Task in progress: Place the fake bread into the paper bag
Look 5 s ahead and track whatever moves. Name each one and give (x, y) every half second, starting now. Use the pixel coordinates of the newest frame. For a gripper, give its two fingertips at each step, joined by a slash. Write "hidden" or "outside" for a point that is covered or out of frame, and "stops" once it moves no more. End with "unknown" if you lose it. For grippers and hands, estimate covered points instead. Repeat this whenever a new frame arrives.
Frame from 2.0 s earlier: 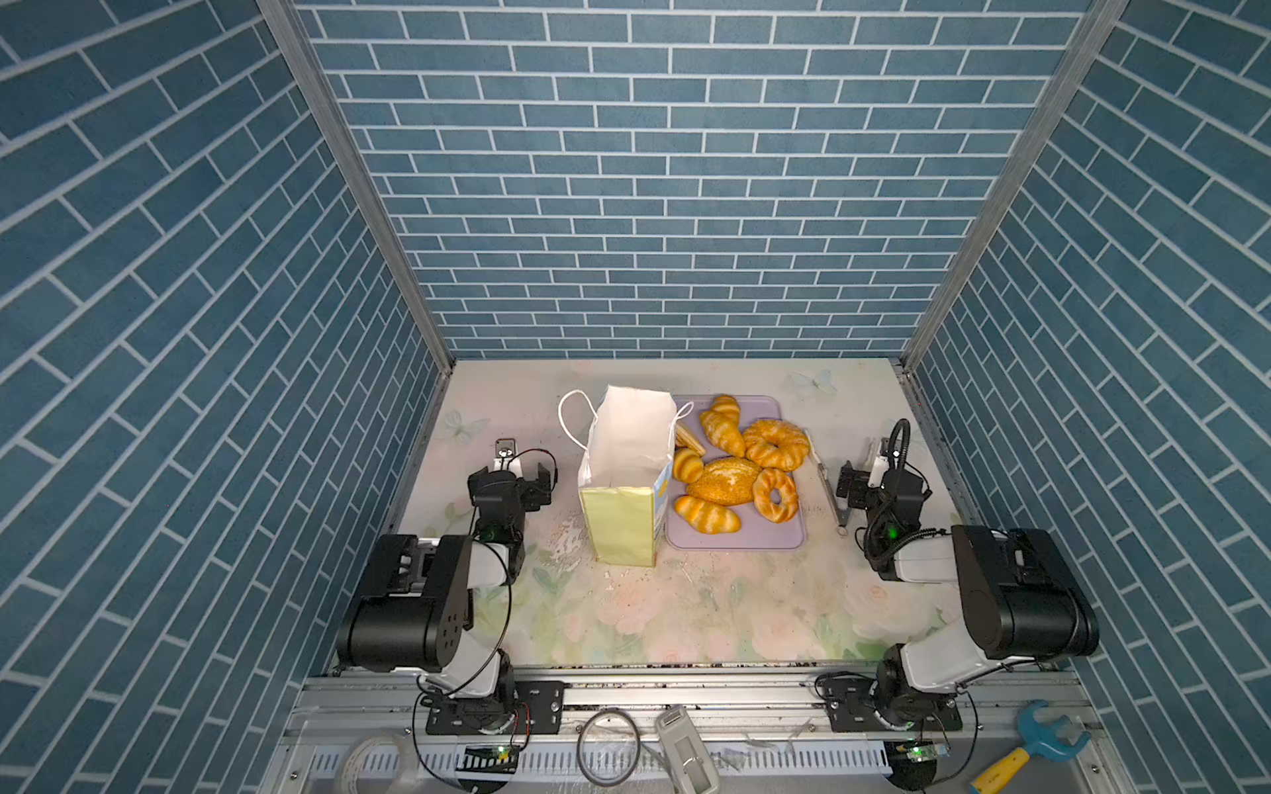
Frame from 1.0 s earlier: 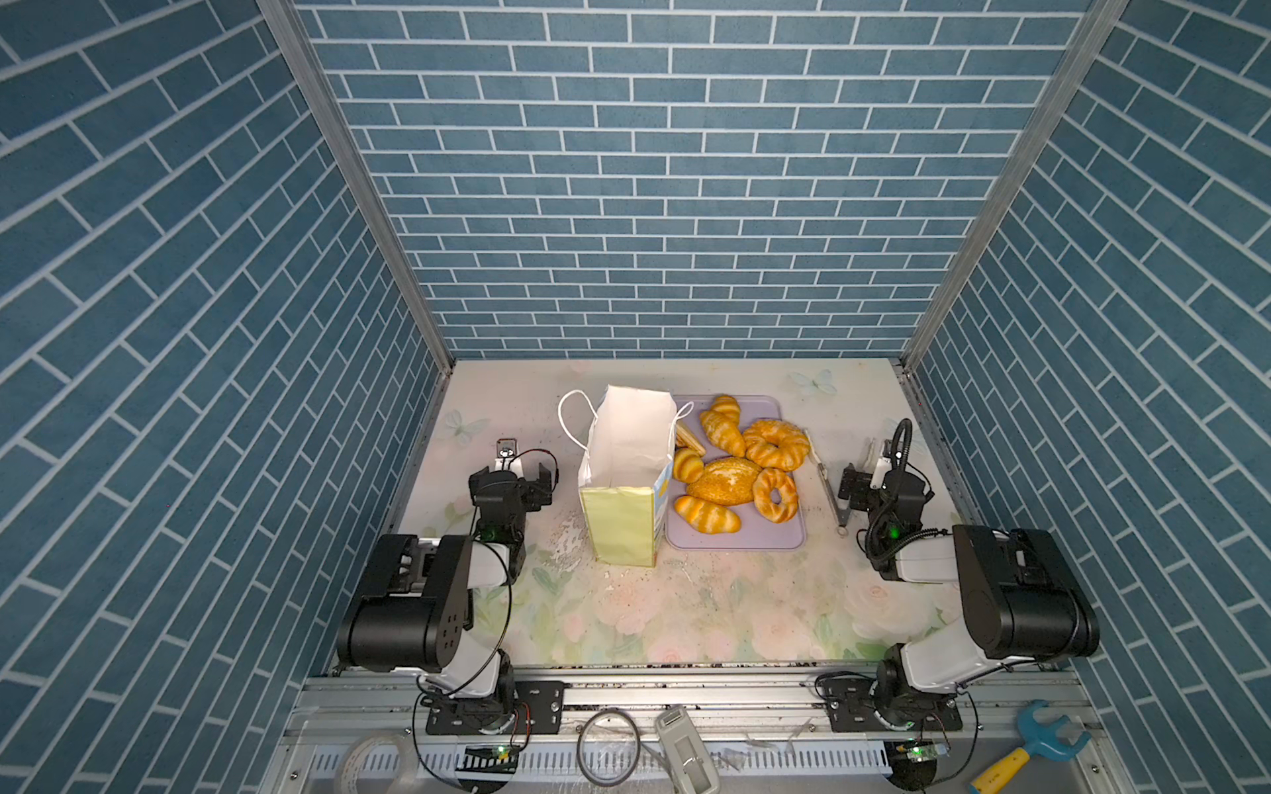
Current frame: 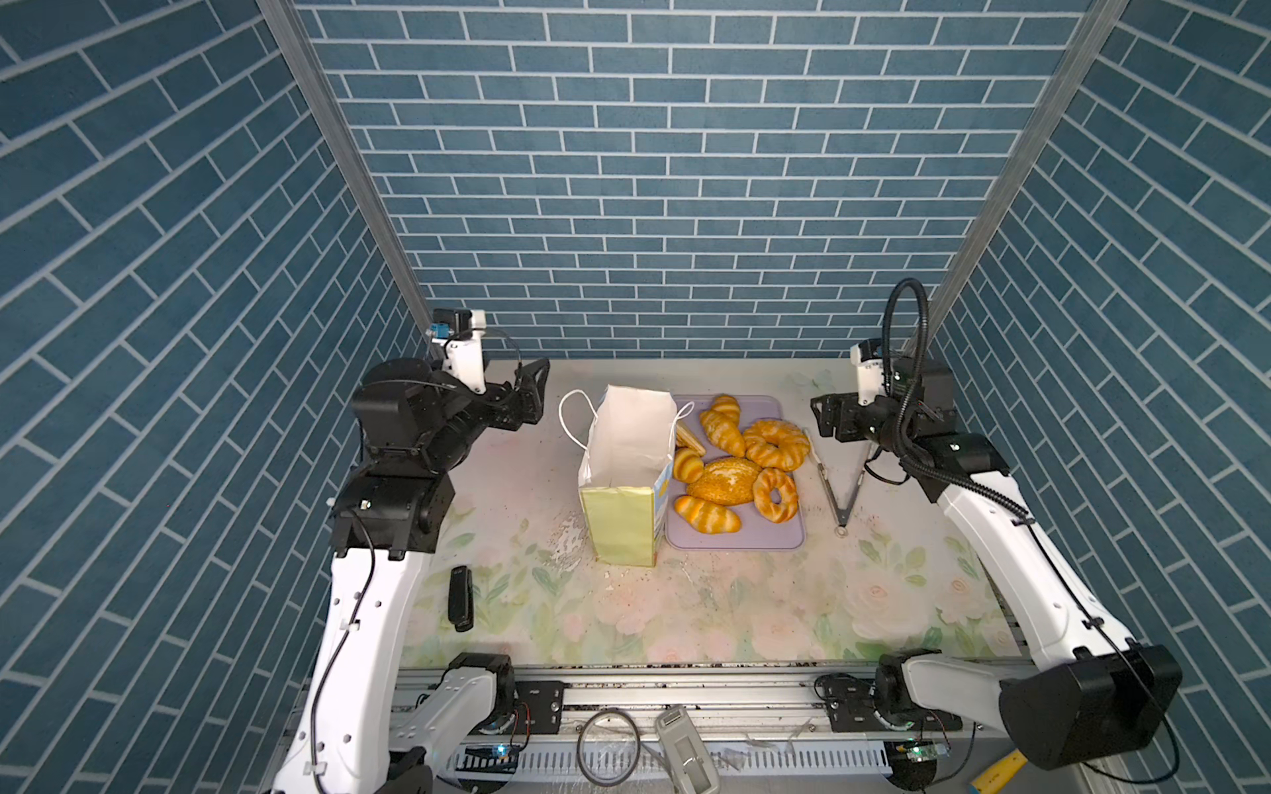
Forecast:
paper bag with string handles: (628, 474) (628, 474) (626, 472) (606, 467) stops
robot's left gripper: (493, 356)/(547, 363) (553, 395)/(580, 395) (555, 389)/(555, 389) (520, 402)/(520, 402) (514, 399)/(536, 388) (496, 391)/(531, 386) (509, 392)/(543, 386) (511, 392)/(544, 385) (503, 396)/(537, 388) stops
robot's right gripper: (813, 403)/(855, 399) (746, 428)/(779, 417) (732, 430)/(763, 419) (728, 430)/(759, 419) (729, 420)/(767, 410) (812, 454)/(859, 460) (829, 507)/(875, 516) (825, 509)/(863, 517) (830, 502)/(858, 509) stops

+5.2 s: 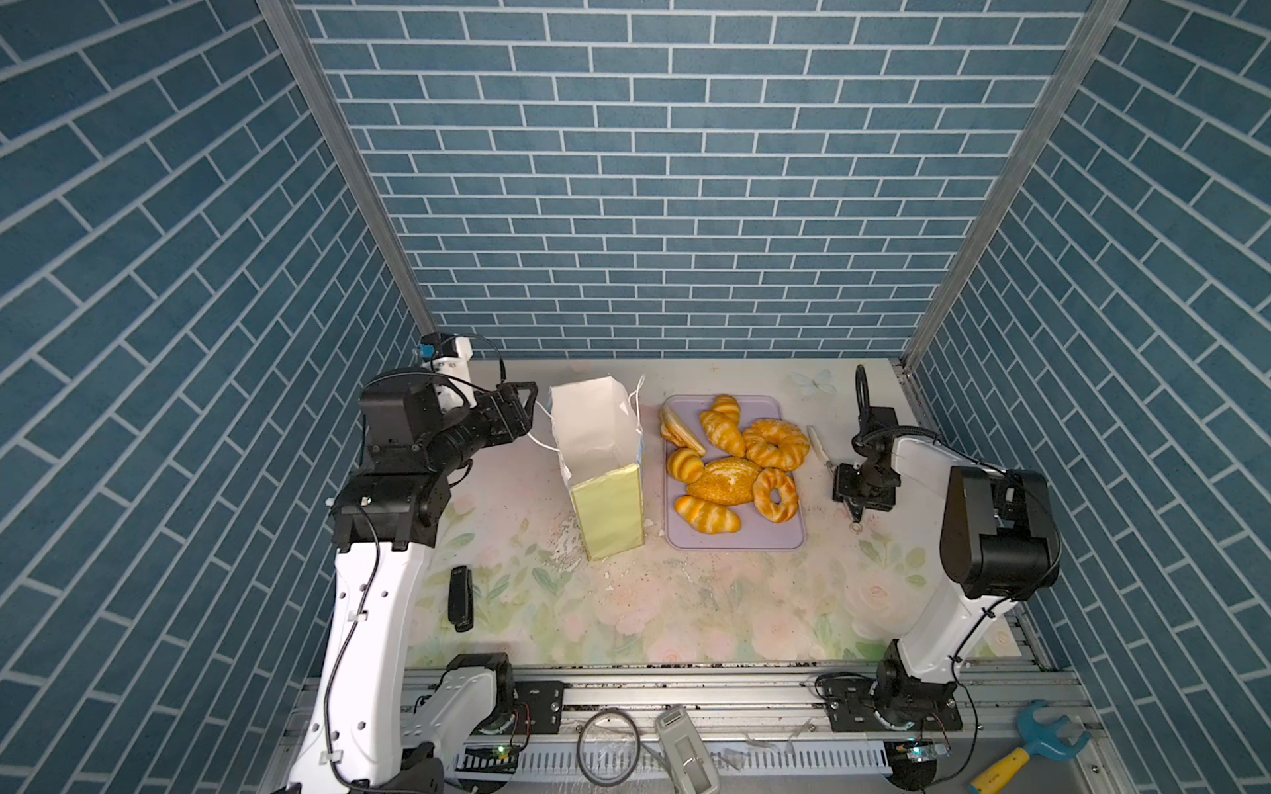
metal tongs with white tips: (846, 476) (846, 476) (846, 476) (846, 476) (846, 475) (852, 462) (860, 443) (828, 424) (765, 401) (719, 413) (704, 424)
robot's left gripper: (499, 395)/(534, 387) (502, 394)/(536, 386) (505, 391)/(539, 384) (505, 392)/(539, 385) (505, 393)/(540, 386) (505, 392)/(539, 384) (504, 387)/(538, 379) (514, 393)/(549, 387) (507, 400)/(548, 396) (493, 416)/(536, 411) (496, 418)/(538, 413)
robot's right gripper: (836, 499)/(865, 506) (835, 499)/(865, 503) (837, 496)/(871, 499) (837, 494)/(868, 497) (836, 495)/(865, 499) (845, 489)/(869, 492) (856, 461)/(881, 463) (863, 430)/(890, 431) (779, 408)/(802, 399) (724, 427)/(743, 414) (710, 441)/(729, 426)

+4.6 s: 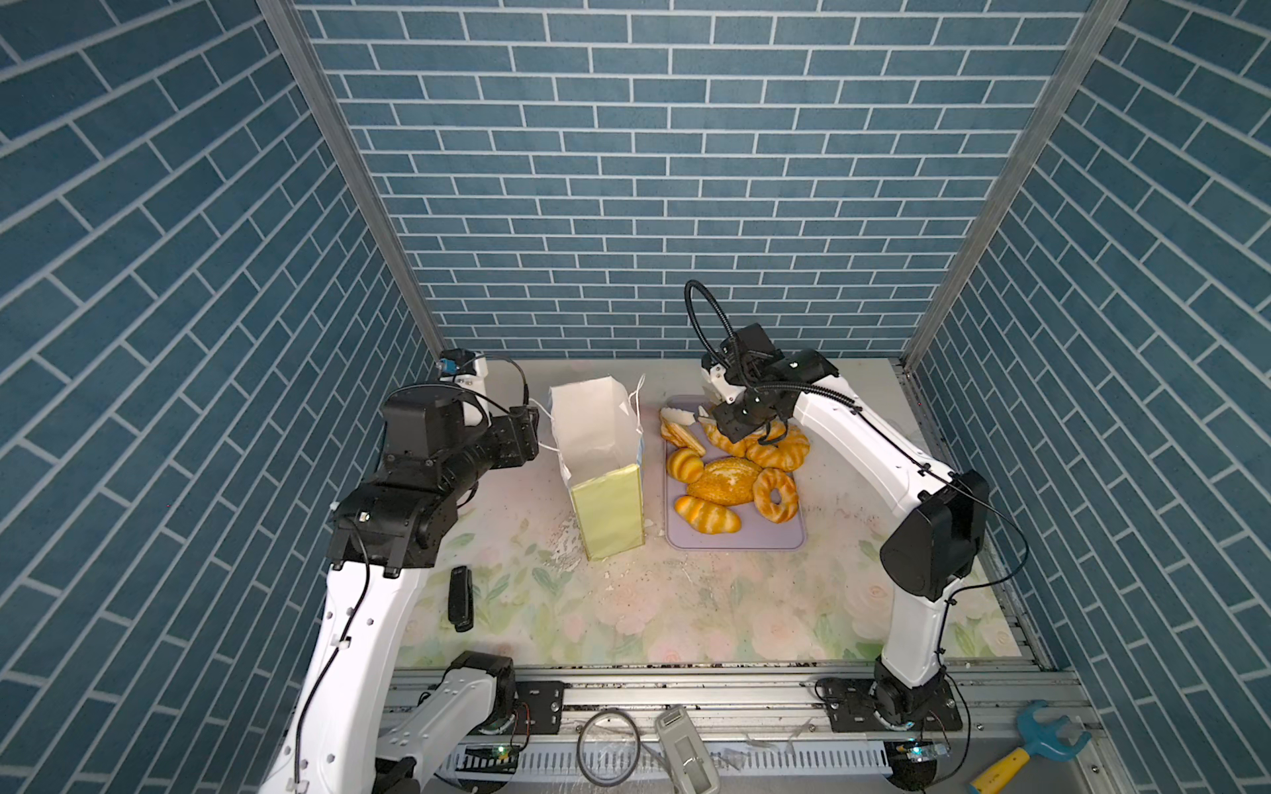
metal tongs with white tips: (715, 415) (701, 426) (700, 431) (709, 412) (717, 384) (694, 351) (658, 354) (632, 404) (632, 422) (633, 416) (631, 406)
long flat bread slice: (681, 431) (680, 431) (680, 428) (684, 403) (687, 366) (651, 327) (604, 330) (585, 388) (601, 418) (609, 408) hidden
robot's left gripper: (494, 417)/(536, 412) (496, 418)/(538, 413) (499, 417)/(541, 412) (503, 410)/(544, 406) (506, 408)/(543, 403) (523, 399)/(544, 394) (539, 405)/(542, 404) (541, 406)/(541, 406) (544, 402)/(544, 402) (553, 396)/(553, 396) (550, 390)/(550, 390)
robot's right gripper: (720, 429)/(739, 416) (706, 441)/(725, 427) (705, 444)/(717, 434) (712, 426)/(722, 418) (721, 398)/(732, 392) (723, 366)/(735, 360) (679, 376)/(688, 365) (653, 434)/(662, 424) (654, 446)/(663, 437) (648, 430)/(659, 420) (641, 434)/(660, 415)

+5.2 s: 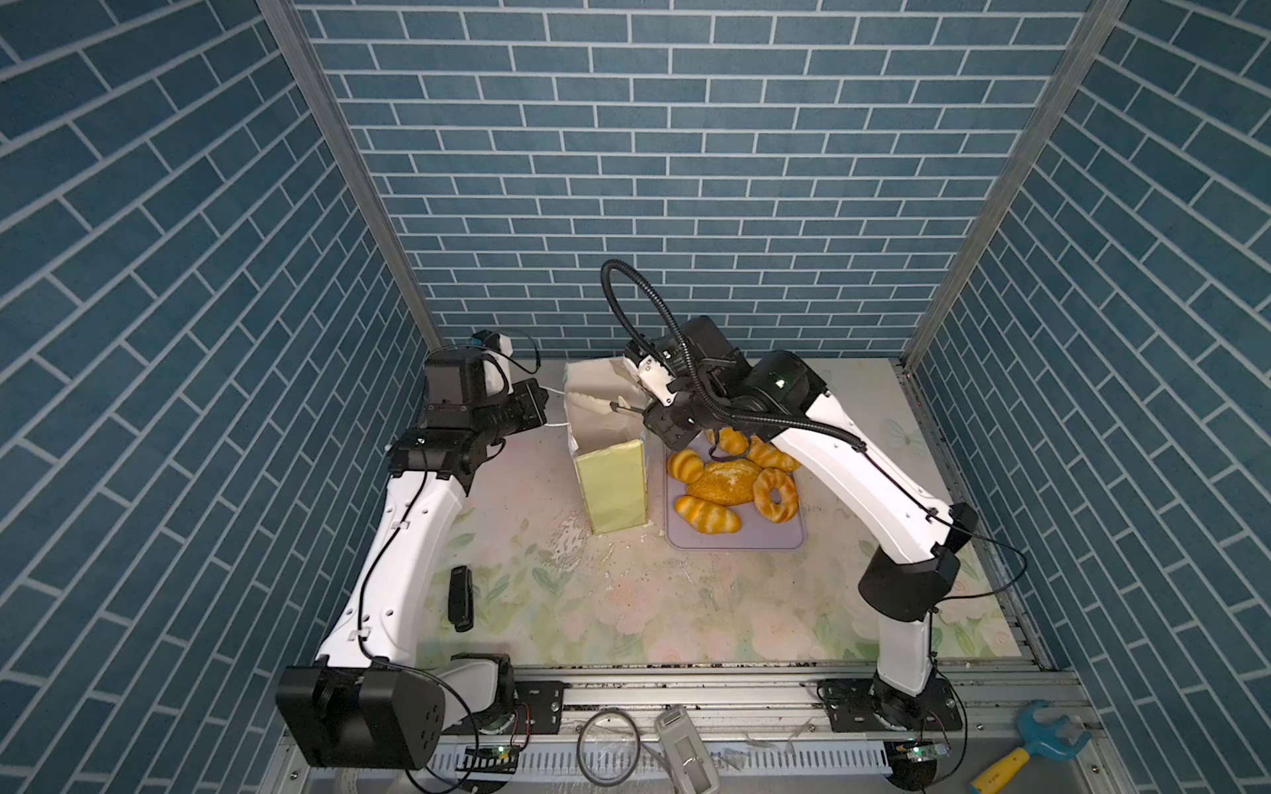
metal tongs with white tips: (630, 403) (657, 363) (765, 361) (733, 422) (711, 455) (711, 463) (715, 463) (739, 438) (765, 376) (694, 336) (646, 389)
small striped bread roll: (685, 466) (685, 466) (685, 466) (685, 466) (685, 466) (685, 464) (689, 459) (710, 421) (728, 341) (642, 297) (601, 366)
robot's left gripper: (546, 393)/(546, 393) (539, 394)/(539, 394) (537, 398)/(537, 398) (531, 398)/(538, 396) (520, 402)/(536, 396) (517, 406)/(534, 399) (516, 406)/(535, 399) (516, 407)/(539, 398) (520, 408)/(545, 399) (528, 404)/(544, 399) (533, 402)/(539, 401)
robot's right gripper: (646, 424)/(666, 405) (678, 388)/(699, 369) (773, 391)/(798, 377) (742, 452)/(761, 439) (724, 470)/(743, 456) (720, 479)/(734, 468) (725, 474)/(737, 465) (752, 451)/(764, 443) (777, 398)/(791, 391) (717, 358)/(731, 346) (657, 414)/(667, 400)

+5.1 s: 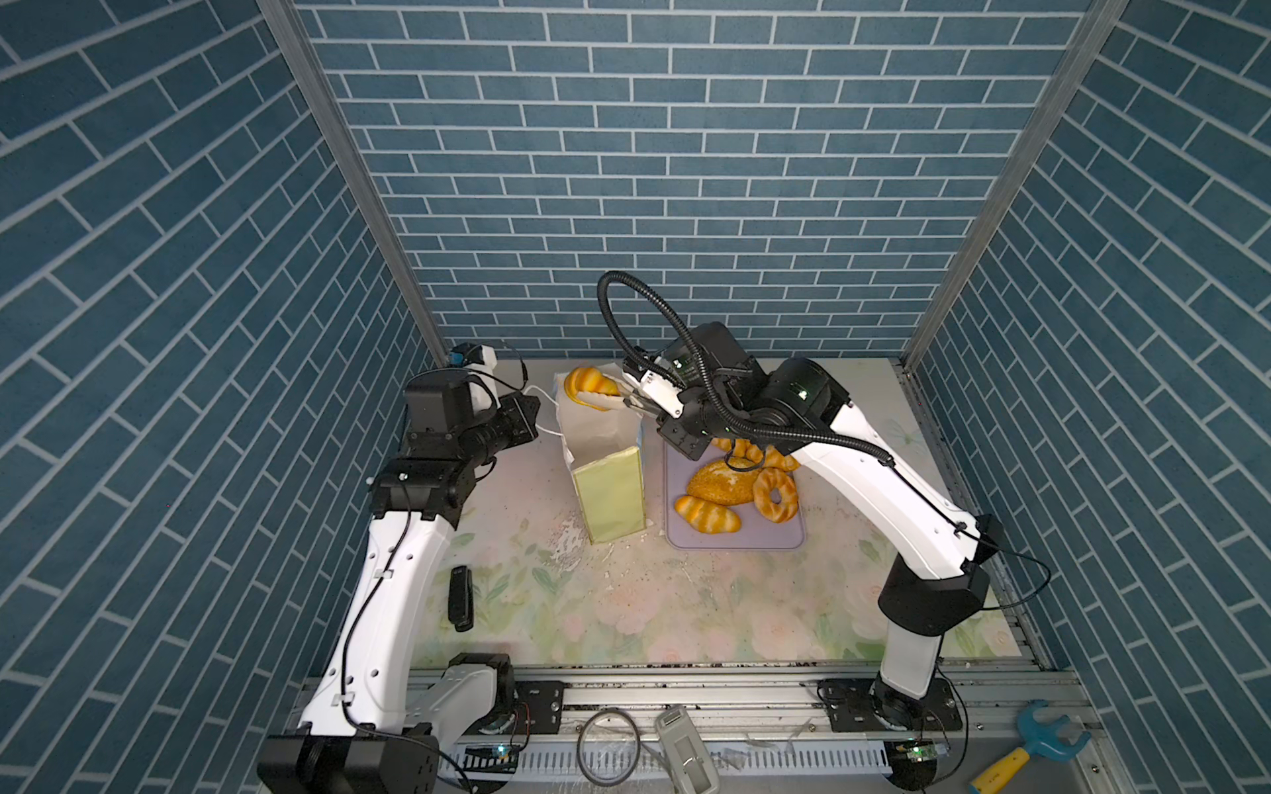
metal tongs with white tips: (633, 405) (635, 422) (642, 406) (686, 361) (774, 369) (789, 439) (798, 469) (794, 489) stops
small striped bread roll: (592, 387) (595, 414) (614, 450) stops
robot's right gripper: (661, 423)/(670, 409) (653, 442)/(664, 424) (655, 437)/(672, 412) (712, 386)/(734, 365) (782, 392)/(807, 383) (795, 461)/(818, 453) (806, 493)/(828, 489) (800, 511)/(819, 510) stops

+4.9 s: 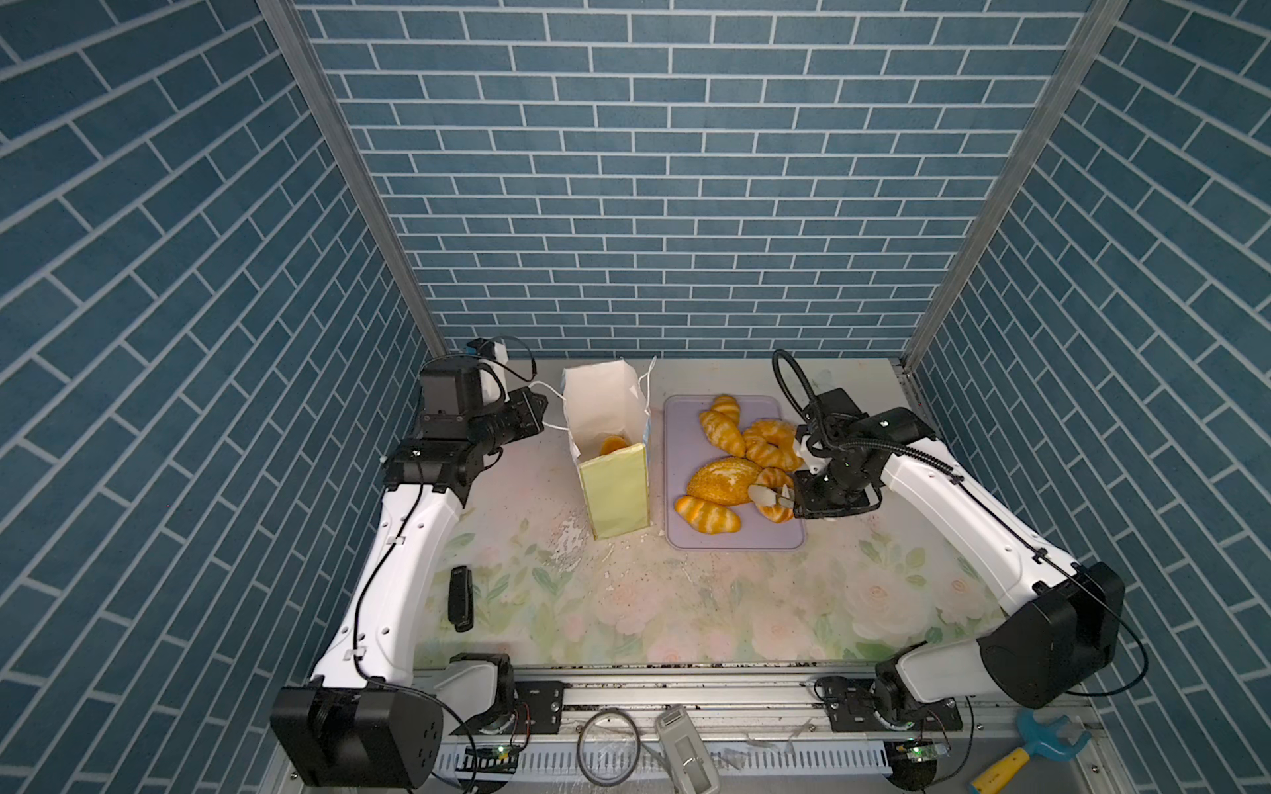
metal tongs with white tips: (792, 496) (794, 496) (804, 468) (789, 402) (687, 372) (639, 398) (636, 414) (638, 407) (712, 401) (786, 395) (757, 419)
twisted ring bread: (775, 494) (775, 494) (782, 461) (753, 375) (635, 336) (594, 373) (599, 415) (596, 453) stops
robot's right gripper: (797, 514)/(815, 513) (796, 513)/(810, 512) (808, 486)/(821, 485) (801, 428)/(814, 424) (704, 389)/(714, 378) (662, 420)/(669, 409) (660, 447)/(672, 427) (660, 427)/(673, 407) (730, 371)/(749, 355) (791, 416)/(810, 408) (758, 449)/(775, 440)

